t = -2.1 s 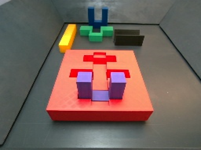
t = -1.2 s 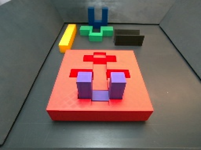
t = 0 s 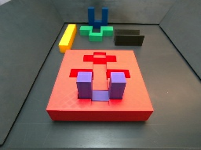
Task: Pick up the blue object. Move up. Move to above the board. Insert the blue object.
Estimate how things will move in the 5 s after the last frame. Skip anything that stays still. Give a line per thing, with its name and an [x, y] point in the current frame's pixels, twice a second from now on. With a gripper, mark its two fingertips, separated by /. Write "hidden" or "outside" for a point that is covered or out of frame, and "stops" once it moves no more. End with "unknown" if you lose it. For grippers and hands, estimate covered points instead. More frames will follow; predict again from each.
blue U-shaped block: [98, 18] [98, 18] [98, 18] [98, 18] [98, 18] [99, 17] [98, 16] [98, 16] [98, 11] [98, 7] hidden
gripper: outside outside [117, 6]/[101, 4] [114, 8]/[98, 7] [114, 12]/[98, 11] [109, 13]/[102, 12] [108, 13]/[101, 12] [108, 12]/[101, 11] [109, 11]/[101, 11] outside outside

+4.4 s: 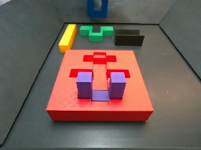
blue U-shaped block: [98, 7] hidden hidden hidden hidden [82, 1] [98, 4] [112, 9] [115, 16] [109, 25] [106, 31]
gripper: [109, 0]/outside outside outside outside outside outside outside outside [138, 5]/[122, 4] [131, 18]/[116, 18] [128, 23]/[114, 22]

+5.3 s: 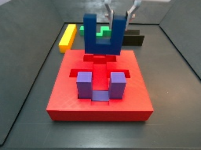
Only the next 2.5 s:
blue U-shaped block: [104, 35] [103, 37] [102, 40] [102, 42] [102, 44] [102, 45]
gripper: [125, 28]/[111, 27] [123, 30]/[109, 30] [122, 34]/[108, 33] [121, 34]/[108, 34] [119, 39]/[106, 39] [122, 40]/[109, 39]

